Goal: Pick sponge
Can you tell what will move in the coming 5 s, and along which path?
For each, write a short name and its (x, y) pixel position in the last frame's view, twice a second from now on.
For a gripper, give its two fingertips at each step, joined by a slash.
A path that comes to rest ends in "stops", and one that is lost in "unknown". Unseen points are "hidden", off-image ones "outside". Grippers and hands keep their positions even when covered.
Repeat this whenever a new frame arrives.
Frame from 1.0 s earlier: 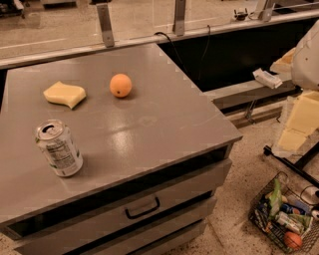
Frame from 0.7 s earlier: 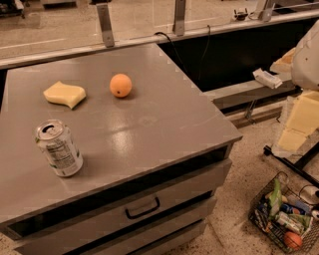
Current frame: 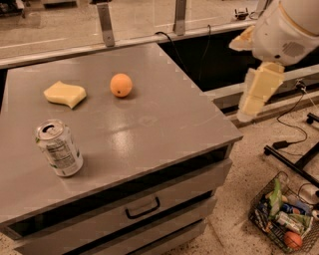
robot gripper: (244, 118)/(230, 46) (219, 95)/(203, 29) (186, 80)/(173, 19) (152, 79)/(142, 20) (120, 81)/(115, 26) (97, 84)/(96, 32) (92, 85)/(93, 34) (78, 91)/(84, 47) (66, 98)/(73, 58) (61, 109)/(68, 71) (59, 112)/(67, 81)

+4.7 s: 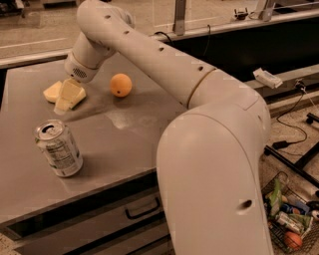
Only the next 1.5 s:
yellow sponge: (65, 95) (64, 96) (65, 96) (68, 79)
robot gripper: (59, 112)/(67, 75) (59, 111)/(66, 84) (62, 107)/(67, 91) (69, 90)/(73, 74)

